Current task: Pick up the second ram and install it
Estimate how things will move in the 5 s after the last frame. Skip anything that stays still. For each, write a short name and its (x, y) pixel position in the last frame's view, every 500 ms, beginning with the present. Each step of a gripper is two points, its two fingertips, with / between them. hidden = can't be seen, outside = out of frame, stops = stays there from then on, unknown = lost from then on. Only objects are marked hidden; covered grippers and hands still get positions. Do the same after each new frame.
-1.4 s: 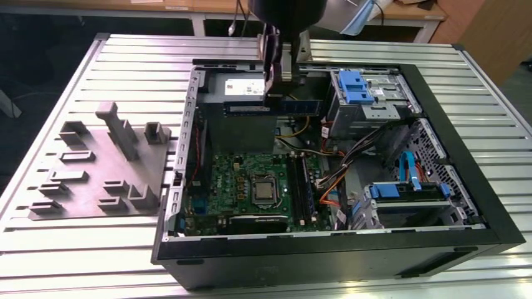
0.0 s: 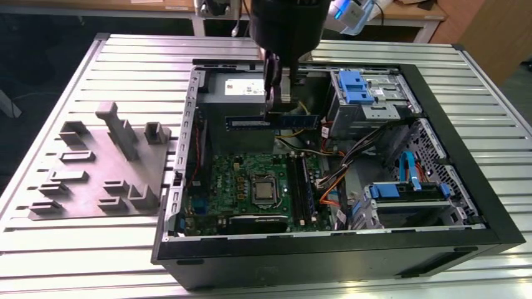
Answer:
blue RAM stick: (272, 122) (272, 127) (272, 132) (272, 136) (273, 141) (273, 145) stops
gripper: (271, 122)/(271, 123) (271, 127)/(271, 128) (273, 132)/(273, 132) (273, 137)/(273, 137) (273, 142)/(273, 143) (273, 146)/(273, 147) stops

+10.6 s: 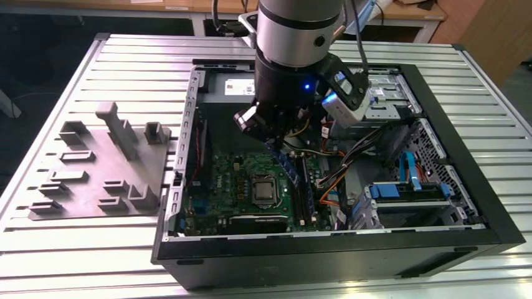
blue RAM stick: (275, 151) (275, 152) (275, 152) (275, 152) (275, 153) (275, 153) (275, 153) (280, 154) (286, 155) (292, 156) (295, 158)
gripper: (276, 149)/(275, 150) (276, 150)/(275, 150) (277, 150)/(276, 150) (277, 151)/(276, 151) (277, 151)/(277, 152) (278, 152)/(277, 152) (278, 152)/(277, 152) (280, 153)/(279, 153) (285, 153)/(284, 153) (290, 154)/(290, 154) (295, 154)/(294, 154)

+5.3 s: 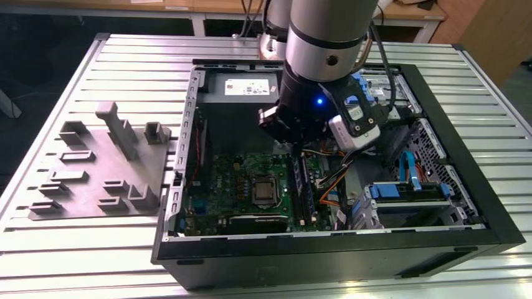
blue RAM stick: (298, 159) (298, 161) (298, 161) (298, 164) (297, 167) (297, 169) (298, 172) (300, 175) (300, 178) stops
gripper: (296, 155)/(295, 155) (297, 156)/(296, 156) (297, 157)/(296, 157) (297, 159)/(296, 159) (296, 161)/(295, 162) (296, 164)/(295, 165) (297, 166)/(296, 166) (299, 169)/(299, 169) (300, 174)/(299, 174) stops

